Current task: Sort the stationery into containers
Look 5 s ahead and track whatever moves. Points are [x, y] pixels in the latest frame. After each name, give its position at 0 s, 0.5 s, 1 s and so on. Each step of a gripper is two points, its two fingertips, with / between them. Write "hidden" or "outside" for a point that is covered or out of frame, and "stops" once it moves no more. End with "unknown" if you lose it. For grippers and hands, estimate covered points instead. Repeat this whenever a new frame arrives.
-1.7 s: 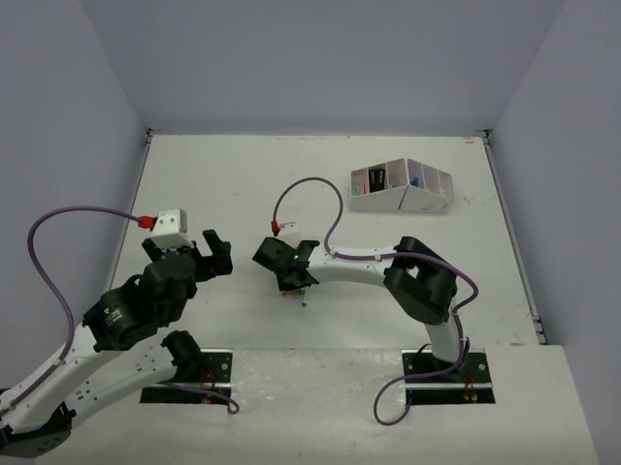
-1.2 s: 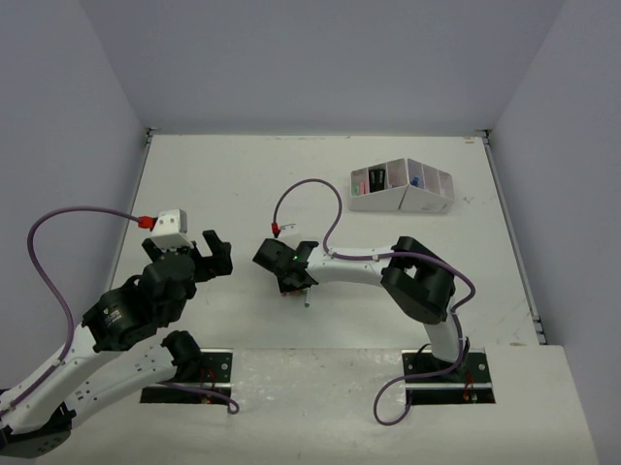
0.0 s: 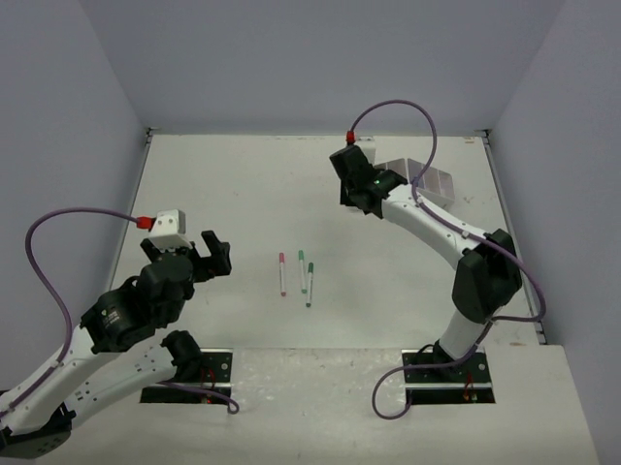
robot's right gripper: [349, 196]/[357, 196] [361, 181]/[368, 180] [359, 180]/[367, 179] [357, 180]/[365, 179] [350, 190]/[358, 188] [347, 199]/[354, 197] [343, 206]/[350, 205] [342, 177]/[349, 176] [360, 184]/[367, 183] [359, 180]/[370, 179] [346, 204]/[357, 202]

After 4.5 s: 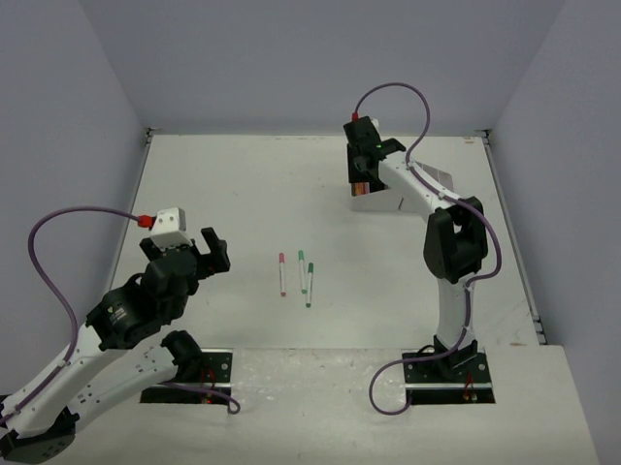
pink-capped white marker: [282, 274] [282, 274] [282, 274] [282, 274] [282, 274] [282, 272] [316, 262] [371, 226] [425, 190] [454, 181] [452, 181]
robot's left gripper: [185, 247]/[224, 241] [186, 246]/[224, 240] [247, 262]/[280, 259] [275, 269]/[291, 268] [282, 275]/[283, 275] [280, 266]/[280, 266] [311, 270]/[311, 270] [313, 266]/[319, 273] [279, 247]/[308, 255] [274, 260]/[303, 268] [276, 264]/[305, 272]
robot's right gripper: [359, 180]/[370, 179] [340, 209]/[351, 208] [350, 250]/[369, 248] [377, 244]/[397, 246] [376, 246]/[393, 247] [347, 255]/[371, 251] [317, 247]/[331, 244] [317, 248]/[318, 248] [417, 178]/[420, 179] [485, 158]/[488, 160] [472, 160]/[474, 162]

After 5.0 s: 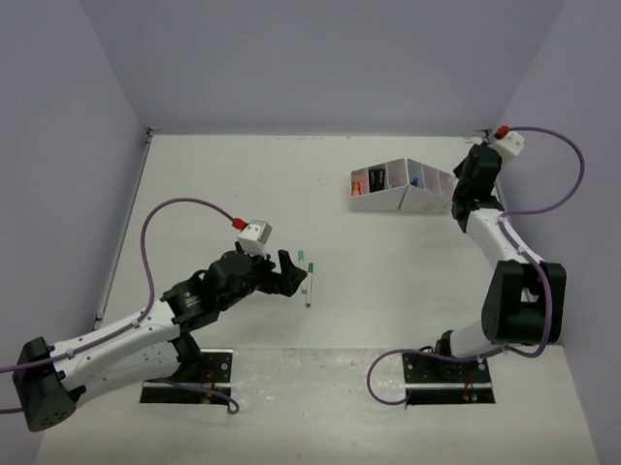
light-green-capped white marker: [302, 271] [302, 271] [302, 271] [302, 271] [302, 271] [302, 271] [300, 270] [285, 269] [295, 274] hidden hidden
robot's left gripper: [276, 264]/[305, 272] [277, 263]/[306, 272] [275, 266]/[304, 274] [267, 265]/[299, 269] [281, 259]/[298, 258] [292, 264]/[303, 264] [298, 263]/[300, 263] [283, 264]/[285, 264] [299, 261]/[301, 262] [294, 255]/[311, 269] [273, 256]/[302, 265]
robot's right gripper: [473, 160]/[475, 161] [460, 177]/[462, 178] [455, 172]/[467, 179] [426, 150]/[451, 162] [381, 187]/[413, 195] [376, 202]/[405, 206] [368, 209]/[396, 210] [340, 226]/[358, 224] [300, 249]/[312, 245] [302, 249]/[303, 249] [446, 157]/[449, 159]

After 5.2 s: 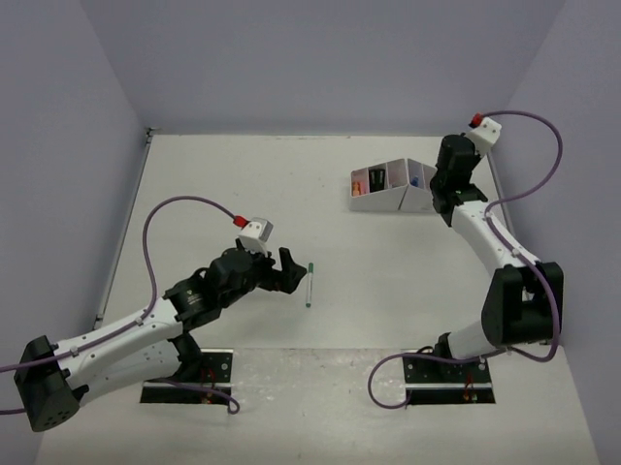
dark-green-capped white marker: [310, 285] [310, 285] [310, 285] [310, 285] [311, 283] [312, 279] [307, 275] [317, 257] [330, 238] hidden hidden
robot's left gripper: [276, 261]/[305, 269] [278, 270]/[307, 278] [281, 276]/[310, 284] [297, 282]/[321, 289] [314, 278]/[317, 279] [309, 284]/[310, 284] [310, 265]/[310, 265] [307, 262]/[314, 265] [276, 252]/[309, 260] [268, 261]/[301, 270] [270, 263]/[303, 273]
robot's right gripper: [460, 154]/[462, 156] [466, 154]/[469, 156] [447, 164]/[464, 174] [399, 136]/[421, 143] [385, 187]/[412, 192] [344, 225]/[361, 219] [310, 250]/[324, 244] [307, 252]/[308, 252] [413, 171]/[414, 172] [472, 147]/[474, 149] [460, 157]/[470, 164]

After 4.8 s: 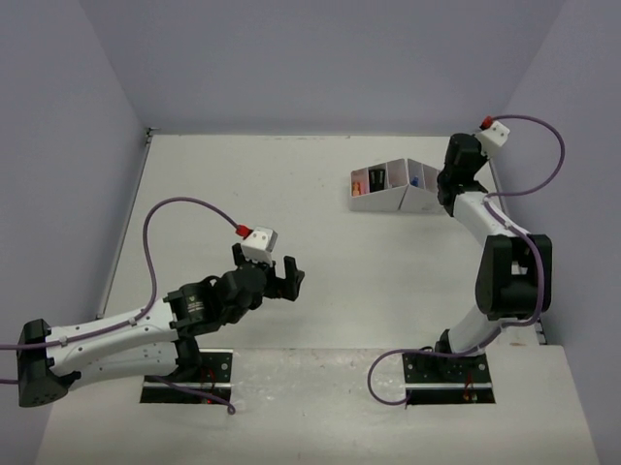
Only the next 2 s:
robot's left gripper: [269, 263]/[303, 272] [271, 263]/[305, 273] [247, 226]/[284, 222] [202, 201]/[242, 194] [185, 215]/[225, 210]
robot's right gripper: [469, 156]/[470, 157] [451, 162]/[468, 174] [428, 161]/[464, 174] [442, 225]/[481, 229] [444, 237]/[483, 240]

